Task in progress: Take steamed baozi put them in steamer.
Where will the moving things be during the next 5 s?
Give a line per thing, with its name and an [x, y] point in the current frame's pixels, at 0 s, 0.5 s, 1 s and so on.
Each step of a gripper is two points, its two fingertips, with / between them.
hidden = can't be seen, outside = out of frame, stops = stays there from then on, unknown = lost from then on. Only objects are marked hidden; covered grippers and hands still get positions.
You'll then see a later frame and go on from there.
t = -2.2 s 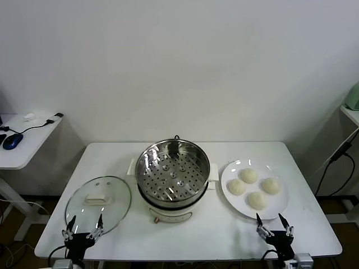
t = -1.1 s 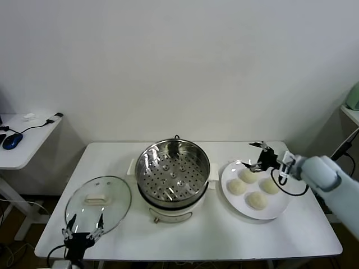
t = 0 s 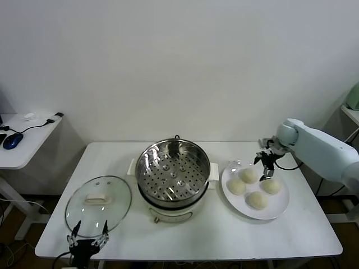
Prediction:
white baozi: [249, 175] [249, 175] [248, 169] [238, 157] [196, 143] [184, 154] [177, 159] stops
robot's right gripper: [255, 166]/[260, 183] [251, 167]/[254, 183] [250, 167]/[252, 179] [231, 134]/[237, 147] [185, 145]/[200, 154] [175, 156]/[190, 159] [171, 156]/[186, 158] [171, 149]/[191, 154] [210, 131]/[227, 146] [243, 157]/[251, 176] [243, 174]/[247, 193]

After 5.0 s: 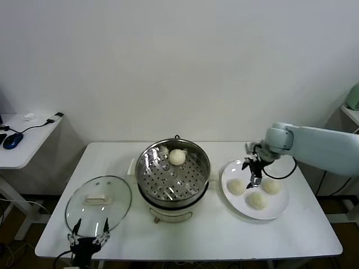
white baozi: [237, 187] [237, 187] [236, 171] [236, 154] [204, 151] [167, 156] [159, 170] stops
robot's right gripper: [243, 174]/[247, 193] [240, 178]/[242, 196] [239, 181]/[240, 193] [239, 148]/[240, 161] [192, 136]/[192, 150] [167, 155]/[168, 170] [160, 166]/[159, 180] [162, 159]/[164, 179] [209, 139]/[215, 160] [259, 169]/[266, 189] [262, 188]/[267, 209]

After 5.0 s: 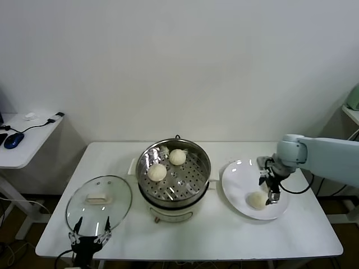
white baozi: [257, 200] [258, 200] [258, 200] [242, 171] [205, 155] [176, 176] [171, 192] stops
robot's right gripper: [262, 188]/[267, 209] [259, 191]/[263, 211] [258, 193]/[261, 208] [243, 156]/[249, 171] [186, 150]/[200, 162] [162, 184]/[181, 187] [162, 195]/[182, 196] [163, 179]/[187, 184] [210, 140]/[225, 157] [263, 160]/[272, 179] [276, 174]/[281, 192]

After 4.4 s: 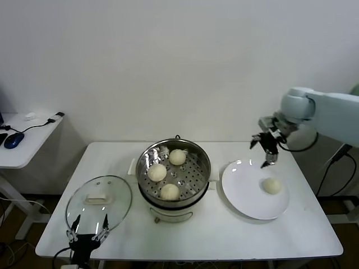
white baozi: [271, 186] [271, 186] [271, 186] [273, 184] [258, 163] [206, 143] [199, 157] [192, 171] [190, 177] stops
robot's left gripper: [80, 215]/[106, 214] [80, 219]/[106, 217] [81, 221]/[107, 219] [82, 221]/[108, 219] [83, 219]/[110, 218] [86, 216]/[112, 215] [85, 216]/[112, 216] [84, 216]/[111, 215] [81, 213]/[108, 211] [72, 196]/[100, 195] [71, 185]/[100, 184]
robot's right gripper: [258, 155]/[267, 174] [275, 172]/[281, 191] [273, 177]/[277, 195] [274, 180]/[276, 191] [254, 156]/[256, 166] [205, 141]/[207, 153] [195, 164]/[197, 176] [191, 171]/[193, 187] [189, 145]/[189, 165] [215, 102]/[202, 119] [261, 120]/[242, 129]

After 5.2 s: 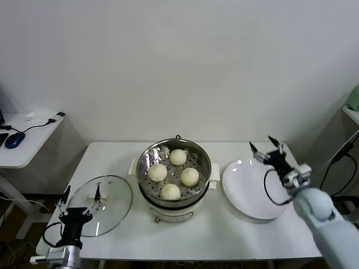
glass lid with white handle: [99, 206] [99, 206] [99, 206] [99, 206] [99, 206] [100, 205] [100, 205] [95, 200] [82, 182] [99, 166] [146, 166]
robot's left gripper: [69, 186]/[98, 185] [66, 182]/[93, 187] [82, 191]/[94, 201] [89, 192]/[96, 203] [90, 187]/[97, 198] [93, 189]/[97, 196] [93, 192]/[94, 193] [89, 186]/[90, 187] [74, 167]/[74, 168] [88, 148]/[89, 150] [135, 148]/[136, 149]
robot's right gripper: [269, 144]/[249, 150] [272, 184]/[252, 186] [276, 190]/[255, 191] [278, 191]/[256, 192] [277, 190]/[255, 191] [273, 189]/[251, 191] [270, 190]/[248, 192] [270, 191]/[249, 193] [275, 191]/[253, 193] stops

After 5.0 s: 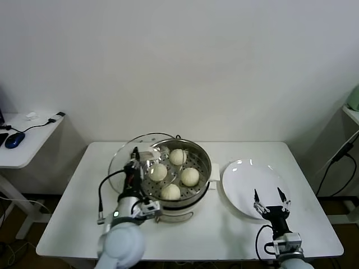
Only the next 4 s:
glass lid with white handle: [146, 166] [169, 169] [175, 170] stops
robot's left gripper: [135, 148]/[136, 149] [166, 147]/[166, 148] [172, 150]/[172, 151] [169, 152]/[169, 153] [168, 152]/[169, 154] [168, 148]/[172, 160] [145, 145]/[167, 157] [87, 160]/[114, 162] [75, 182]/[100, 181]
robot's right gripper: [276, 190]/[253, 192] [281, 190]/[257, 191] [287, 191]/[262, 190] [288, 190]/[263, 190] [287, 191]/[263, 190] [285, 189]/[261, 188] [280, 187]/[256, 187] [275, 185]/[251, 186] [269, 186]/[247, 187]

